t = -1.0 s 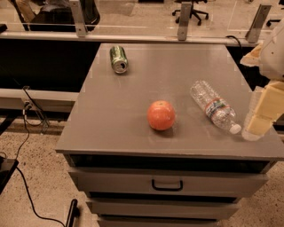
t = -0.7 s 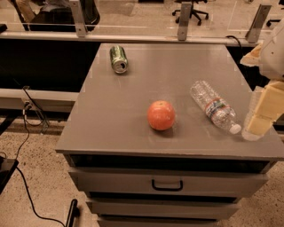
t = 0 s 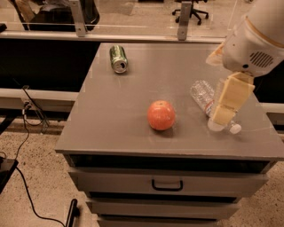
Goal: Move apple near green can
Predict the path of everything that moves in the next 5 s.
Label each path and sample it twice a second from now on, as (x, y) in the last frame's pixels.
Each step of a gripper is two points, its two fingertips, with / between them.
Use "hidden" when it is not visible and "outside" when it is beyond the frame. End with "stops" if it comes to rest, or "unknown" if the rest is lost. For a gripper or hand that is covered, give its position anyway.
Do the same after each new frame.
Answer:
red apple: (161, 115) (161, 115) (161, 115) (161, 115) (161, 115) (161, 115) (161, 115) (161, 115) (161, 116) (160, 112) (156, 100)
robot gripper: (215, 128)/(208, 61) (177, 116)/(170, 58) (160, 113)/(152, 59) (165, 118)/(158, 64) (171, 125)/(165, 73) (168, 129)/(162, 81) (162, 129)/(157, 88) (158, 127)/(155, 102) (158, 128)/(155, 103) (157, 124)/(153, 99) (153, 113)/(149, 87)

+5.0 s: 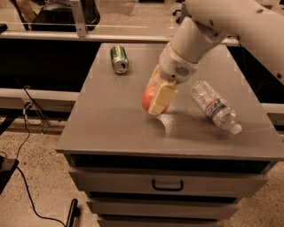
red apple: (156, 100) (153, 77) (151, 54) (152, 45) (151, 45) (149, 49) (146, 55) (143, 61) (141, 65) (147, 43) (150, 43)
robot gripper: (153, 113)/(149, 87) (152, 89)/(147, 64) (150, 66)/(145, 41) (150, 58)/(146, 33) (149, 58)/(146, 34) (147, 61)/(145, 38) (144, 67)/(142, 45) (141, 71)/(140, 50) (139, 74)/(138, 53) (142, 82)/(140, 41) (144, 80)/(142, 38)

